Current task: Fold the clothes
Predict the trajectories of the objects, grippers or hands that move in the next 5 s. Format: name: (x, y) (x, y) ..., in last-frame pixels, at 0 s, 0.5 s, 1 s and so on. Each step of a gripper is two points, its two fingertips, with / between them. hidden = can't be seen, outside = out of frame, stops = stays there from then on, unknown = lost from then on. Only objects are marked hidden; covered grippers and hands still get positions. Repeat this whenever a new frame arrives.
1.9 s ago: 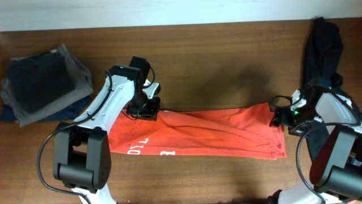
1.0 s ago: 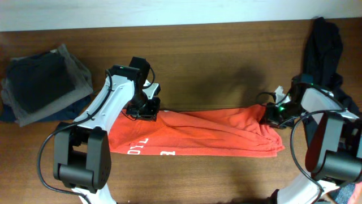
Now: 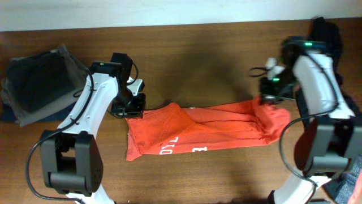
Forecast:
red printed T-shirt: (204, 129) (191, 131) stops
robot's left gripper: (138, 117)/(142, 117) (138, 117)/(142, 117) (138, 117)/(142, 117) (138, 119)/(142, 118) (137, 119)/(142, 119) (137, 119)/(142, 119) (137, 119)/(142, 119) (137, 120)/(141, 120) (132, 123)/(145, 122) (131, 134)/(144, 134) (133, 136)/(141, 135)
robot's right gripper: (259, 104)/(259, 104) (208, 113)/(209, 112) (186, 115)/(200, 112) (210, 112)/(224, 110) (223, 126)/(236, 126) (209, 130)/(221, 129) (187, 129)/(197, 128) (184, 133)/(194, 130) (207, 113)/(224, 109) (211, 113)/(230, 109) (211, 113)/(230, 109)

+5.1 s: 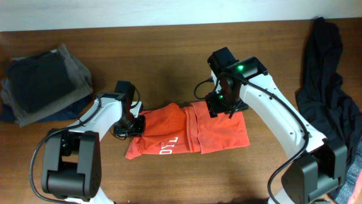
red printed T-shirt: (189, 129) (174, 128) (155, 120) (169, 123) (173, 124) stops
robot's left gripper: (138, 135)/(140, 135) (119, 127)/(119, 127) (113, 107)/(114, 106) (167, 116)/(168, 116) (181, 119)/(182, 119) (187, 118)/(189, 119) (187, 113)/(197, 116) (164, 102)/(170, 103) (158, 109)/(163, 110) stops
robot's right gripper: (211, 113)/(230, 109) (224, 108)/(245, 106) (241, 107)/(262, 106) (241, 109)/(262, 108) (241, 109)/(262, 108) (240, 109)/(261, 108) (240, 109)/(262, 108) (218, 112)/(227, 110) (185, 119)/(192, 114) (182, 119)/(189, 114) (205, 106)/(215, 103)

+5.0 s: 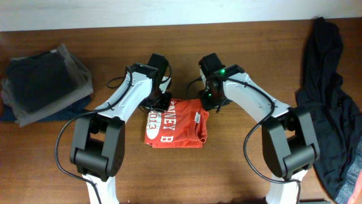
red printed T-shirt: (176, 124) (176, 124) (176, 123) (177, 127) (178, 129) (181, 129) (184, 128) (185, 128) (183, 128) stops
robot's left gripper: (158, 109)/(164, 110) (159, 112)/(159, 112) (159, 84)/(163, 85) (158, 94)/(162, 95) (149, 126)/(149, 126) (156, 131)/(156, 131) (153, 110)/(166, 111) (159, 94)/(170, 97) (156, 108)/(165, 110) (158, 135)/(162, 135) (149, 128)/(160, 127)
robot's right gripper: (205, 106)/(215, 103) (212, 113)/(222, 111) (185, 117)/(194, 116) (184, 131)/(193, 130) (198, 140)/(209, 138) (217, 122)/(229, 121) (222, 112)/(236, 110) (218, 126)/(229, 125) (212, 136)/(223, 135) (203, 122)/(214, 121) (204, 122)/(214, 120)

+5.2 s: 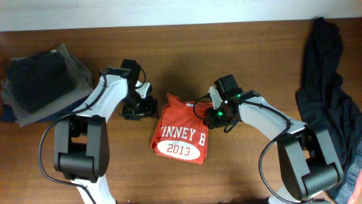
red printed T-shirt: (182, 130) (182, 130) (182, 130) (180, 129) (155, 107) (100, 71) (60, 59) (52, 58) (48, 67) (47, 69) (47, 72)
robot's left gripper: (141, 118)/(158, 116) (154, 104)/(172, 105) (159, 107)/(175, 107) (179, 114)/(182, 114) (157, 95)/(158, 95) (83, 56)/(85, 56) (44, 46)/(46, 46) (36, 51)/(39, 50) outside/(27, 55) outside/(23, 59) (21, 51)/(46, 41)
robot's right gripper: (204, 123)/(215, 121) (204, 123)/(215, 121) (205, 124)/(215, 122) (205, 125)/(216, 123) (235, 113)/(247, 113) (263, 113)/(274, 113) stops

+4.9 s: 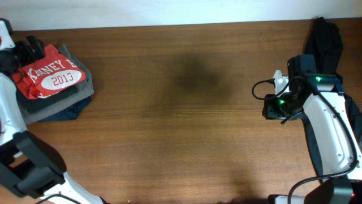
red printed T-shirt: (46, 71) (49, 72) (46, 71) (44, 74) (41, 76) (41, 75) (41, 75) (41, 75) (38, 80) stops
robot's left gripper: (16, 53)/(42, 42) (39, 54)/(61, 45) (11, 78)/(31, 64) (15, 92)/(33, 76) (6, 105)/(21, 88) (3, 109)/(18, 91) outside (12, 82)/(32, 66) (23, 112)/(38, 96) (12, 124)/(25, 107) outside/(13, 95)

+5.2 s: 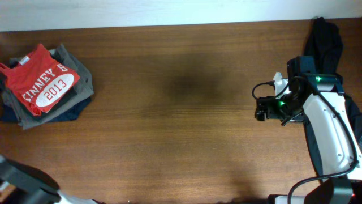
robot's left gripper: outside/(4, 77) (67, 71)/(92, 62) (97, 104)/(124, 99) (90, 110)/(124, 115) (73, 144)/(113, 149) (81, 162)/(118, 166) stops
robot's right gripper: (255, 116)/(282, 117) (248, 92)/(274, 92) (250, 107)/(276, 110) (268, 120)/(301, 121) (279, 140)/(315, 142) (278, 144)/(314, 146) (278, 144)/(314, 146) (270, 138)/(305, 136) (263, 119)/(296, 116) (255, 124)/(285, 121) (255, 124)/(285, 121)

